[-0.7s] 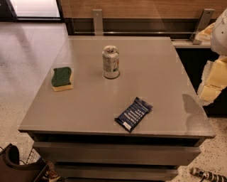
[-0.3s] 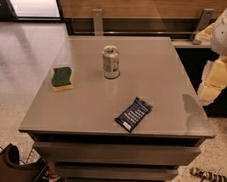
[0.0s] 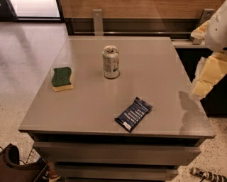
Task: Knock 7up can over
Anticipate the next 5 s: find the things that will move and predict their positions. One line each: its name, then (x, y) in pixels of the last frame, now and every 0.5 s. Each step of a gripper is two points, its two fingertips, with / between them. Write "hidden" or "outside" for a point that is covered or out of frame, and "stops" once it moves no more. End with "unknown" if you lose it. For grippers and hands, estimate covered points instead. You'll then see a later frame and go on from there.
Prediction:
robot gripper: (193, 97)/(192, 34) (180, 87)/(182, 28) (161, 89)/(170, 39) (140, 87)/(158, 47) (121, 67)/(148, 34) (117, 68)/(143, 37) (108, 71)/(135, 43) (104, 71)/(127, 47) (103, 66)/(120, 50) (102, 64)/(113, 53) (102, 64)/(112, 53)

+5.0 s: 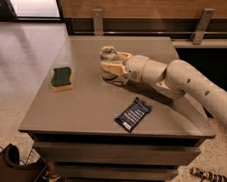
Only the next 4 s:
silver 7up can: (109, 63) (115, 58) (121, 54) (123, 57) (122, 62) (119, 68) (115, 75) (112, 75) (110, 76)
robot gripper: (102, 64)/(112, 53) (108, 60)/(118, 48) (114, 57)/(123, 44) (116, 61)/(123, 48) (116, 66)/(121, 53) (113, 73)/(117, 59) (108, 81)/(111, 67) (105, 82)/(109, 68) (103, 84)/(106, 69)

